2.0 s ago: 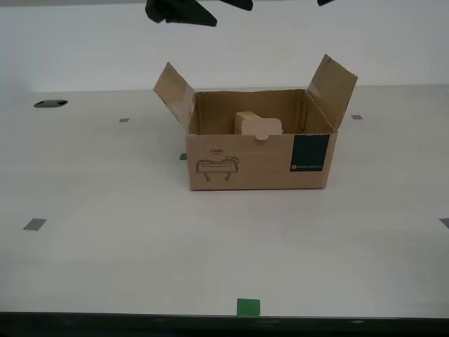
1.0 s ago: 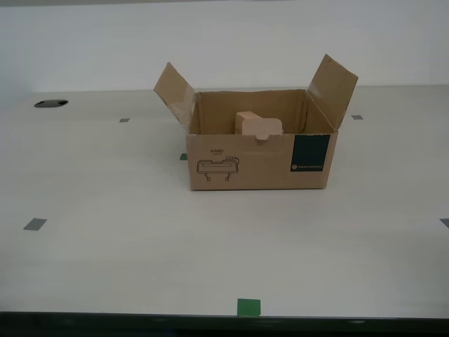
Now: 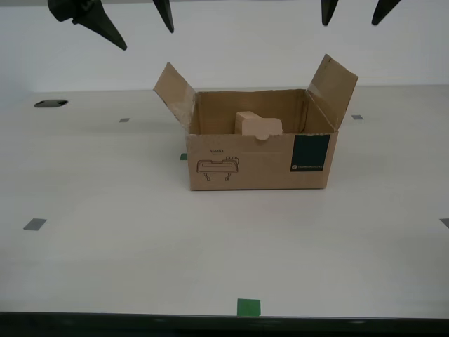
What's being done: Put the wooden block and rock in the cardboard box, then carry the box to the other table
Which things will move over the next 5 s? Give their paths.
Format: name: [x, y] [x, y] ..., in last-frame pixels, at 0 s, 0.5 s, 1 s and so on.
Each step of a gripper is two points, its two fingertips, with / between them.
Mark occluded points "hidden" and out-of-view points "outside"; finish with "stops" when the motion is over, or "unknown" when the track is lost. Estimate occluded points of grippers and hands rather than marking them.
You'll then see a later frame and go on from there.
left gripper: [126, 49]/[173, 32] [145, 84]/[188, 69] [155, 96]/[197, 81] [161, 95]/[202, 80] [162, 99]/[202, 83] [164, 107]/[203, 92] [168, 116]/[206, 99] [169, 114]/[207, 97] [170, 114]/[206, 96] [174, 110]/[198, 100] [184, 105]/[188, 103]
right gripper: [325, 25]/[374, 25] [323, 77]/[367, 74] [309, 92]/[353, 90] [302, 103]/[346, 104] [298, 105]/[342, 104] [293, 101]/[338, 99] [290, 100]/[335, 99] [290, 100]/[335, 99] [290, 100]/[335, 99] [299, 101]/[326, 101] [311, 105]/[316, 105]

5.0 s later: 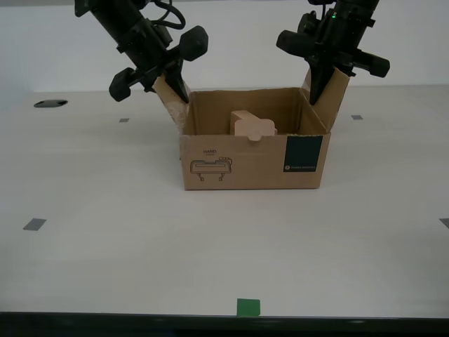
open cardboard box: [253, 133] [253, 133] [252, 133] [251, 124] [251, 107] [254, 97] [256, 94] [258, 92] [253, 88] stops
wooden block: [251, 131] [251, 131] [251, 130] [251, 121] [250, 102] [250, 92] [252, 90] [253, 88] [251, 84] stops
small grey rock: hidden [289, 140] [289, 140] [288, 131] [288, 114] [290, 104] hidden hidden [293, 98] [293, 96] hidden
left gripper: [184, 105]/[188, 103] [184, 105]/[188, 103] [184, 105]/[188, 103] [184, 95]/[188, 93] [181, 77]/[186, 74] [180, 68]/[184, 66] [182, 65]/[186, 63] [183, 62]/[187, 60] [181, 55]/[185, 53] [182, 50]/[186, 48] [182, 51]/[186, 49]
right gripper: [311, 105]/[316, 105] [311, 105]/[316, 105] [311, 105]/[316, 105] [312, 97]/[316, 98] [314, 78]/[318, 79] [318, 64]/[322, 64] [321, 61]/[325, 62] stops

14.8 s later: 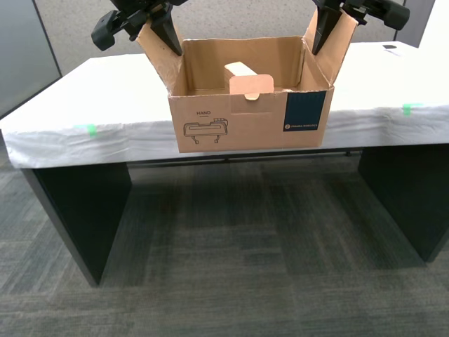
open cardboard box: [249, 87] [249, 87] [250, 91] [250, 90] [250, 89] [250, 88] [248, 90] [248, 93] [249, 83] [250, 64] [256, 72]
wooden block: [247, 81] [247, 82] [246, 85] [246, 85] [246, 84] [246, 84] [245, 85] [245, 88] [247, 79] [248, 60] [252, 68]
left gripper: [177, 58]/[182, 55] [177, 58]/[182, 55] [175, 62]/[180, 60] [176, 62]/[180, 60] [176, 61]/[180, 59] [176, 60]/[180, 58] [175, 61]/[179, 59] [174, 63]/[178, 61] [176, 56]/[180, 54] [179, 43]/[183, 41] [186, 47]/[190, 44]
right gripper: [314, 54]/[319, 55] [314, 54]/[319, 55] [314, 55]/[318, 55] [314, 55]/[318, 55] [314, 55]/[318, 55] [313, 54]/[317, 55] [312, 55]/[316, 56] [314, 59]/[318, 59] [315, 44]/[319, 45] [315, 17]/[319, 18] [320, 32]/[324, 33]

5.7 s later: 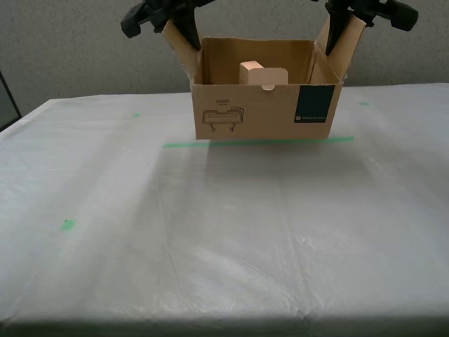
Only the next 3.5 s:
open cardboard box: [265, 83] [268, 87] [269, 96] [265, 106] [266, 110] [266, 111] [272, 119] [272, 118]
wooden block: [258, 79] [262, 82] [263, 92] [259, 102] [261, 106] [262, 107] [269, 117] [267, 116]
left gripper: [196, 52]/[200, 50] [198, 62]/[202, 60] [201, 73]/[205, 72] [200, 78]/[204, 77] [201, 85]/[205, 84] [200, 86]/[204, 84] [191, 84]/[204, 83] [186, 85]/[210, 82]
right gripper: [327, 55]/[331, 55] [328, 53]/[332, 53] [326, 62]/[331, 62] [322, 80]/[327, 80] stops

